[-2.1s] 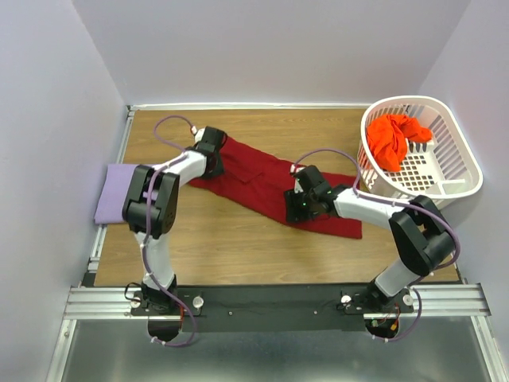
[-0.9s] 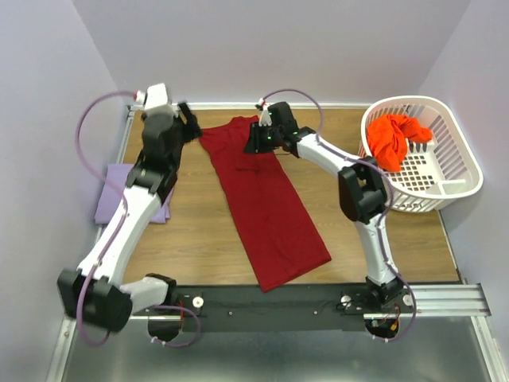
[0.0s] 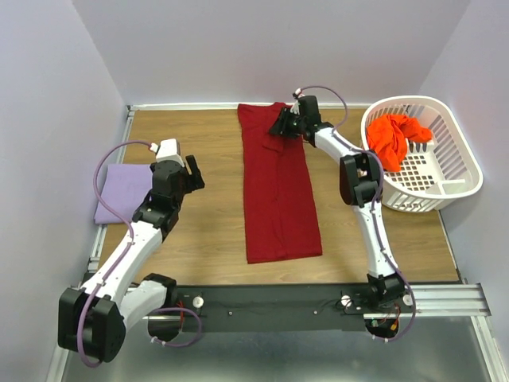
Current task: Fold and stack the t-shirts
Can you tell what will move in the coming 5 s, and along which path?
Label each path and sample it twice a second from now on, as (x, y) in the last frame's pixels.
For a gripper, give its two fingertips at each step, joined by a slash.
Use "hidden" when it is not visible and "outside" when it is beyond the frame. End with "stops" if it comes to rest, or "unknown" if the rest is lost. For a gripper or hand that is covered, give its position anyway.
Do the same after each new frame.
dark red t-shirt: (279, 185) (279, 185) (279, 185) (279, 185) (279, 185) (279, 185) (279, 185) (279, 185) (277, 194) (275, 202) (271, 178)
robot's left gripper: (177, 174)/(198, 170) (208, 202)/(227, 200) (229, 247)/(247, 247) (235, 255)/(251, 255) (237, 256)/(250, 256) (244, 255)/(251, 255) (248, 256)/(252, 256) (250, 256)/(252, 256) (248, 263)/(248, 263) (249, 270)/(249, 270) (239, 203)/(239, 203)
robot's right gripper: (268, 132)/(276, 134) (287, 142)/(302, 144) (307, 246)/(323, 247) (311, 251)/(323, 253) (314, 251)/(322, 252) (314, 250)/(321, 252) (314, 250)/(322, 251) (314, 249)/(322, 251) (318, 257)/(318, 257) (321, 260)/(321, 260) (306, 200)/(306, 200)

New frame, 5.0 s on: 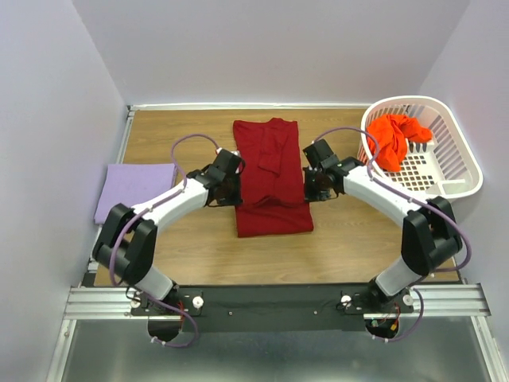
dark red t-shirt: (271, 178) (270, 172) (270, 170) (270, 169) (270, 169) (270, 169) (269, 173) (268, 181) (266, 187) (263, 190) (262, 193)
robot's left gripper: (239, 203)/(239, 203) (234, 185)/(234, 185) (236, 172)/(236, 172) (234, 177)/(237, 177) (244, 170)/(248, 170) (259, 209)/(259, 209) (259, 213)/(259, 213) (260, 222)/(260, 222) (256, 229)/(256, 229) (253, 232)/(253, 232) (252, 236)/(252, 236)
robot's right gripper: (306, 200)/(306, 200) (308, 182)/(308, 182) (309, 175)/(309, 175) (305, 178)/(307, 178) (287, 167)/(289, 167) (271, 181)/(271, 181) (270, 190)/(270, 190) (272, 170)/(272, 170) (268, 186)/(268, 186) (258, 207)/(259, 207) (254, 176)/(255, 176)

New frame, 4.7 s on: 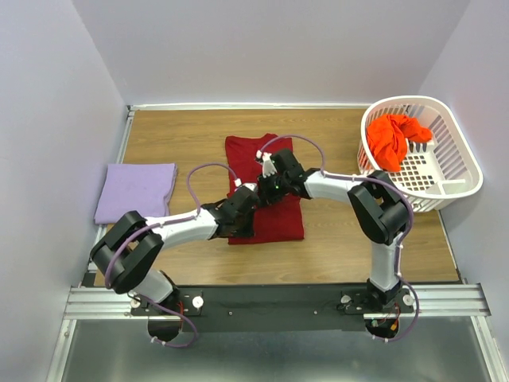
robot's left gripper: (252, 233)/(252, 233) (249, 236)/(249, 236) (239, 227)/(239, 227) (235, 238)/(235, 238) (227, 225)/(232, 224) (224, 228)/(231, 227) (222, 232)/(234, 231) (223, 234)/(235, 232) (224, 235)/(236, 234) (223, 240)/(236, 239) (227, 243)/(240, 243)
robot's right gripper: (257, 204)/(257, 203) (261, 162)/(261, 162) (277, 215)/(277, 215) (296, 239)/(297, 239) (262, 240)/(263, 241) (261, 242)/(263, 243) (293, 232)/(305, 232) (301, 244)/(313, 244) (300, 244)/(308, 244) (301, 243)/(301, 243) (301, 243)/(301, 243)

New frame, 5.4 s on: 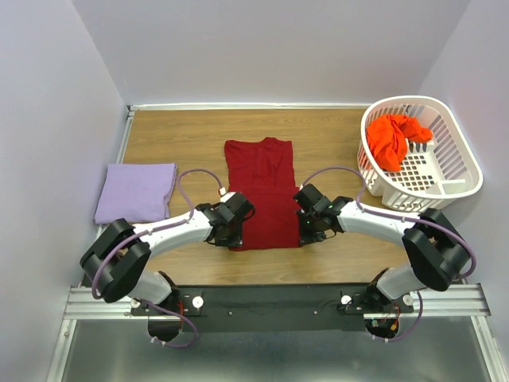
dark red t-shirt: (263, 195) (265, 202) (272, 227) (270, 211) (271, 201) (270, 199) (269, 196) (266, 194) (265, 193) (264, 191) (260, 184)
robot's left gripper: (229, 244)/(238, 244) (237, 246)/(237, 246) (248, 284)/(248, 284) (243, 235)/(243, 235) (238, 207)/(238, 207) (231, 194)/(231, 194) (232, 185)/(232, 185) (222, 184)/(231, 182) (235, 183)/(239, 183) (232, 169)/(235, 167) (227, 157)/(232, 155)
robot's right gripper: (301, 243)/(301, 243) (300, 246)/(300, 246) (316, 274)/(316, 274) (313, 220)/(313, 220) (312, 187)/(312, 187) (304, 172)/(304, 172) (301, 171)/(301, 171) (297, 167)/(302, 166) (285, 164)/(290, 163) (275, 163)/(280, 163) (279, 159)/(284, 161)

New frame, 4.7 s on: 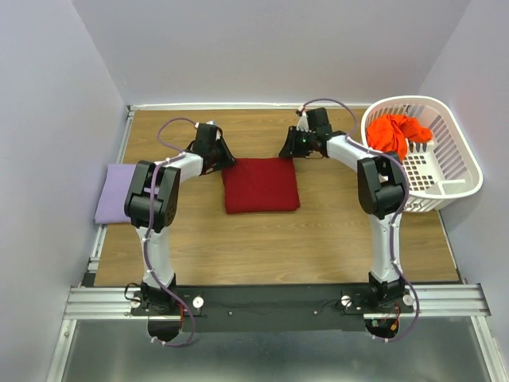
robot's left gripper: (231, 162)/(234, 160) (231, 162)/(236, 161) (229, 205)/(231, 204) (197, 180)/(211, 175) (164, 183)/(185, 175) (165, 184)/(185, 176) (188, 191)/(205, 182) (214, 199)/(227, 188) (224, 202)/(236, 190) (225, 193)/(235, 184) (222, 186)/(231, 179)
robot's right gripper: (279, 155)/(284, 156) (278, 174)/(282, 176) (279, 206)/(282, 209) (253, 195)/(262, 193) (219, 205)/(233, 193) (228, 206)/(232, 202) (233, 209)/(233, 209) (231, 209)/(231, 209) stops

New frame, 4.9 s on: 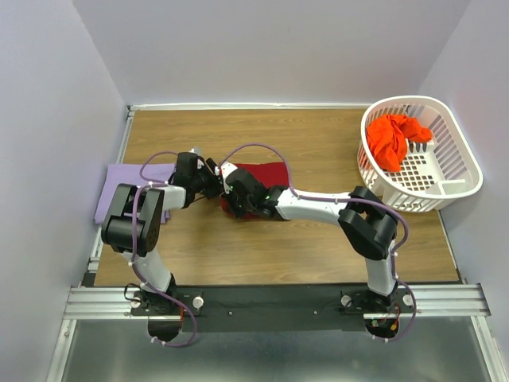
dark red t-shirt: (254, 191) (254, 191) (232, 189) (201, 191) (176, 190) (153, 189) (140, 188) (138, 191) stops
robot's left gripper: (223, 187)/(232, 180) (224, 185)/(224, 185) (204, 178)/(204, 178) (172, 174)/(172, 174) (143, 172)/(143, 172) (121, 167)/(121, 167) (108, 169)/(108, 169) (106, 174)/(106, 174) (96, 179)/(112, 179) (115, 141)/(140, 132) (126, 143)/(158, 138)
robot's right gripper: (228, 210)/(228, 210) (228, 211)/(228, 211) (228, 215)/(244, 202) (256, 215)/(277, 200) (262, 218)/(282, 204) (262, 218)/(283, 204) (263, 218)/(283, 204) (263, 219)/(284, 204) (264, 219)/(284, 205) (273, 190)/(297, 183) (325, 135)/(352, 141)

